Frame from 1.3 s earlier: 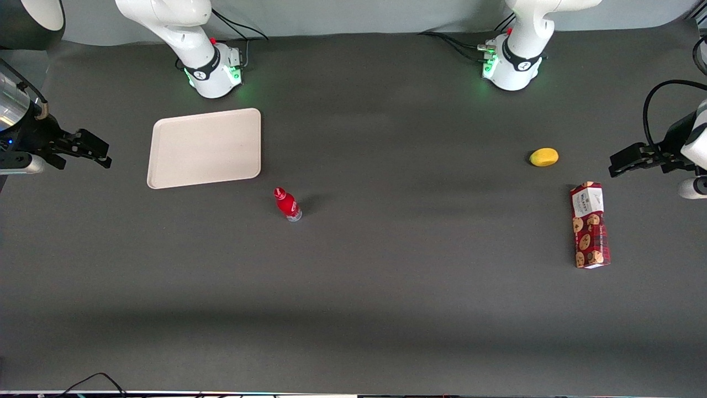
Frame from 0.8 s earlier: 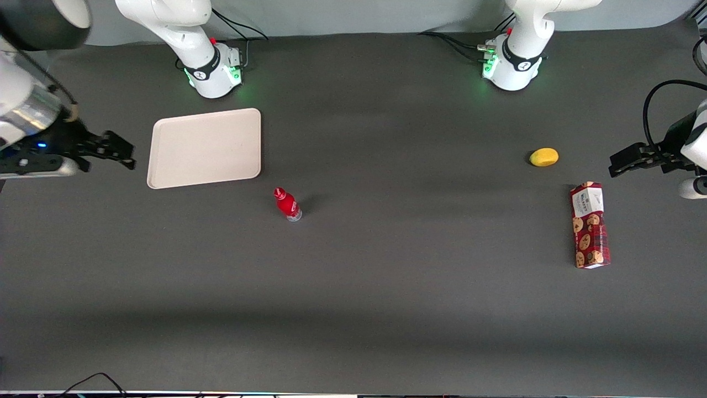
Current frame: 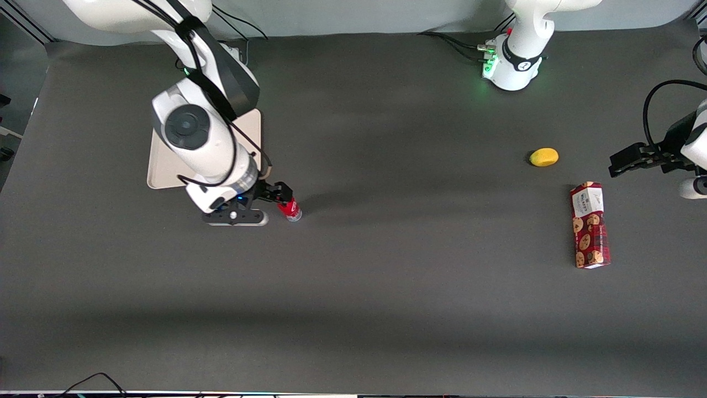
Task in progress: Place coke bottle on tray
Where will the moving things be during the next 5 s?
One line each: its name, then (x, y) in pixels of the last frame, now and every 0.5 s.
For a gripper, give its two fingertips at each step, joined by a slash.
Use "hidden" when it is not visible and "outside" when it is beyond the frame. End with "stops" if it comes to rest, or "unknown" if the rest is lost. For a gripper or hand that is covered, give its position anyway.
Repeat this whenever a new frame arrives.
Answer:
red coke bottle: (287, 205) (287, 205) (288, 205) (288, 206) (257, 205) (189, 182) (164, 167) (156, 156) (148, 147) stops
gripper: (250, 204)/(285, 204) (270, 200)/(301, 198) (271, 195)/(297, 193) (277, 196)/(288, 196) (252, 192)/(264, 191) (170, 174)/(182, 172) (135, 138)/(146, 135) (132, 139)/(143, 136) (129, 139)/(139, 136) (132, 140)/(142, 137) (123, 142)/(145, 135)

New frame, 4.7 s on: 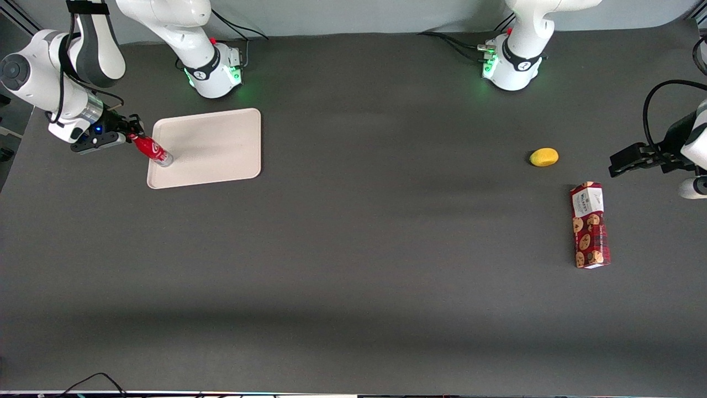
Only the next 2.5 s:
gripper: (130, 141)/(143, 137) (113, 144)/(142, 136) (84, 154)/(120, 147) (75, 158)/(119, 154) (82, 181)/(125, 178) (75, 164)/(119, 162)

